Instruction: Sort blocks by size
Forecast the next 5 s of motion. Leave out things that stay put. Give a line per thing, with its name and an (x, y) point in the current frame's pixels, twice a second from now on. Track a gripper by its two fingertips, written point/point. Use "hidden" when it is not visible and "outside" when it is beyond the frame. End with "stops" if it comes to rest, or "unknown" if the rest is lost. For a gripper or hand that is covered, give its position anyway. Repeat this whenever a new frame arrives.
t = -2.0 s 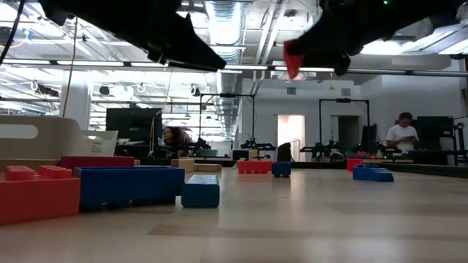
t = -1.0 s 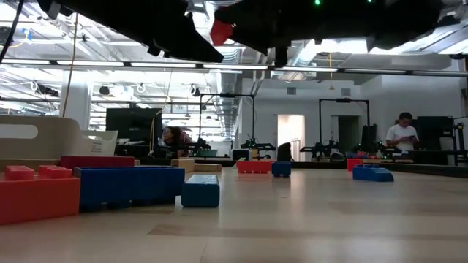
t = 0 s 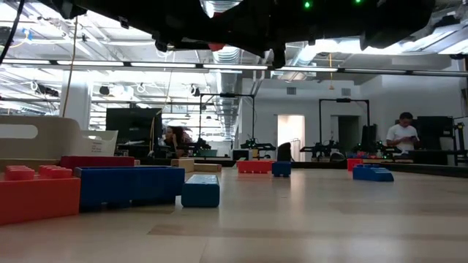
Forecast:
small red sloped brick: (218, 34) (218, 42) (195, 58) (162, 77) hidden hidden hidden hidden hidden hidden hidden
light wooden block: (182, 166) (182, 166) (182, 166) (182, 166) (182, 166) (182, 166) (182, 166) (183, 164) (195, 143) (241, 68) (250, 35)
robot's left gripper: (224, 44)/(231, 40) (224, 51)/(231, 47) (208, 72)/(215, 71) (128, 93)/(132, 94) (68, 112)/(71, 114) (100, 113)/(103, 113) (176, 137)/(185, 141) (180, 170)/(187, 174) (183, 148)/(184, 149) (237, 77)/(238, 76) (248, 47)/(248, 44)
robot's right gripper: (213, 21)/(220, 35) (216, 21)/(226, 41) (253, 30)/(259, 47) (285, 71)/(290, 81) (286, 73)/(292, 81) (284, 82)/(291, 88) (275, 95)/(284, 100) (273, 87)/(282, 93) (297, 101)/(299, 102) (292, 53)/(292, 64) outside/(272, 9)

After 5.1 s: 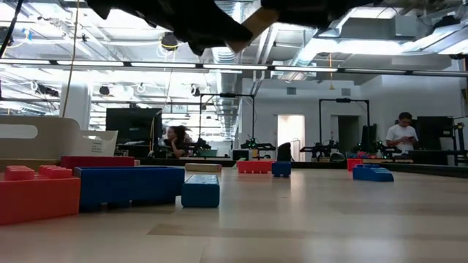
light wooden block: (252, 28) (250, 30) (277, 53) hidden hidden hidden hidden hidden hidden hidden hidden
robot's left gripper: (250, 40)/(250, 37) (251, 38)/(251, 35) (240, 64)/(242, 57) (232, 78)/(232, 72) (229, 82)/(229, 76) (186, 61)/(182, 52) (173, 48)/(167, 40) (164, 63)/(158, 54) (115, 130)/(112, 123) (122, 140)/(121, 132) (112, 173)/(110, 171)
robot's right gripper: outside/(267, 13) (254, 10)/(258, 18) (267, 32)/(266, 36) outside outside outside outside outside (308, 64)/(312, 66) (301, 71)/(304, 72) (301, 71)/(304, 72)

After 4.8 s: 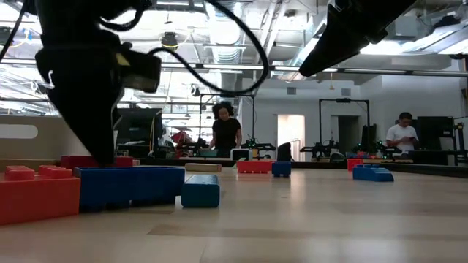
long dark red brick: (97, 167) (100, 161) (156, 114) (236, 21) hidden hidden hidden (279, 9) hidden hidden hidden
robot's left gripper: (112, 171)/(110, 168) (110, 174)/(104, 175) (172, 118)/(169, 117) outside outside outside outside (224, 41)/(222, 26) (197, 77)/(193, 65) (191, 85)/(186, 76) (191, 85)/(189, 74)
robot's right gripper: (301, 71)/(304, 72) (301, 71)/(304, 72) (331, 51)/(331, 51) (284, 78)/(288, 76) (238, 8)/(245, 19) outside outside (359, 13)/(348, 28) outside outside outside

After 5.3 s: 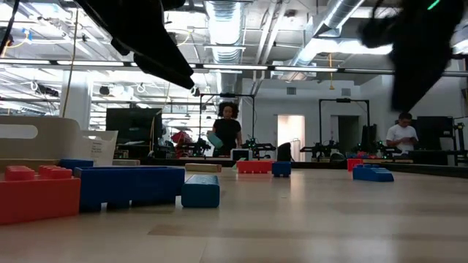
blue sloped brick: (373, 173) (373, 173) (375, 173) (366, 149) (357, 124) (291, 67) (235, 16) (222, 3) (218, 5) (218, 8) (206, 18)
robot's left gripper: (193, 86)/(191, 75) (176, 93)/(170, 84) (166, 95)/(159, 84) (159, 99)/(150, 89) (164, 95)/(157, 89) (204, 46)/(208, 41) (211, 24)/(219, 26) (217, 20)/(227, 16) (219, 10)/(231, 4) (221, 15)/(227, 13) (222, 16)/(226, 15)
robot's right gripper: (395, 110)/(402, 111) (360, 150)/(373, 147) (363, 173)/(374, 167) (373, 181)/(378, 178) (348, 126)/(349, 131) (266, 29)/(270, 44) (232, 2)/(238, 20) outside/(219, 1) outside/(220, 6) outside/(221, 12) outside/(228, 9)

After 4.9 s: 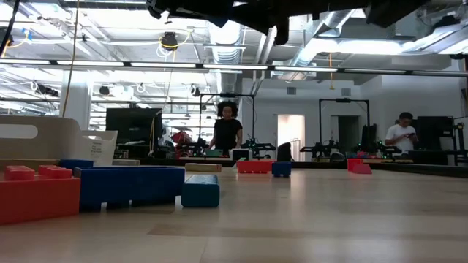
blue sloped brick: (219, 9) (156, 51) (94, 93) hidden hidden hidden hidden hidden hidden hidden hidden
long wooden plank: (26, 167) (26, 167) (26, 167) (26, 167) (26, 167) (26, 167) (25, 167) (66, 153) (134, 129) (203, 86) (273, 16)
blue rectangular brick: (75, 168) (75, 168) (75, 168) (75, 168) (75, 168) (85, 168) (98, 168) (103, 168) stops
robot's left gripper: (222, 16)/(226, 15) (198, 38)/(201, 37) (85, 98)/(88, 100) (65, 106)/(67, 111) (61, 109)/(36, 94) (32, 149)/(3, 154) (50, 164)/(29, 170) (48, 170)/(39, 172) (106, 148)/(103, 150) (247, 39)/(247, 39) outside
robot's right gripper: outside/(224, 11) (249, 24)/(257, 41) (288, 91)/(297, 91) (288, 84)/(295, 88) (291, 88)/(297, 91) (289, 88)/(296, 91) (289, 87)/(296, 90) (288, 85)/(294, 89) (295, 84)/(300, 87) (287, 73)/(289, 78) (267, 35)/(269, 44)

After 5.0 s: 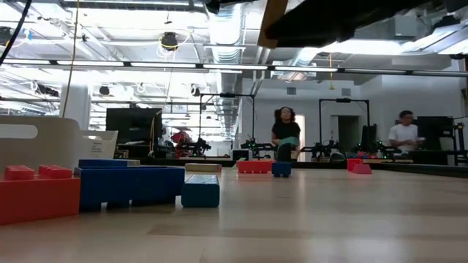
long wooden plank: (273, 16) (275, 19) (322, 40) hidden hidden hidden hidden hidden hidden hidden hidden
large bright red studded brick: (38, 195) (38, 195) (38, 195) (38, 195) (38, 195) (38, 195) (38, 195) (38, 195) (39, 195) (85, 148) (150, 79)
large long blue brick: (129, 188) (129, 188) (129, 188) (129, 188) (129, 188) (129, 188) (129, 188) (129, 188) (131, 187) (137, 186) (144, 184)
teal rectangular block: (200, 191) (200, 191) (200, 191) (200, 191) (200, 191) (200, 191) (200, 191) (200, 191) (201, 191) (205, 191) (210, 191)
robot's left gripper: outside outside (231, 54)/(230, 49) (208, 97)/(202, 98) (171, 105)/(155, 92) (146, 75)/(132, 46) (60, 126)/outside (71, 159)/outside (67, 195)/outside (71, 148)/(29, 151) (188, 74)/(178, 72)
robot's right gripper: (267, 35)/(269, 44) (261, 28)/(262, 31) (453, 7)/(435, 20) outside outside (326, 73)/(327, 77) (337, 77)/(336, 79) (338, 82)/(338, 85) (339, 80)/(339, 83) (356, 62)/(351, 67) (322, 12)/(309, 29)

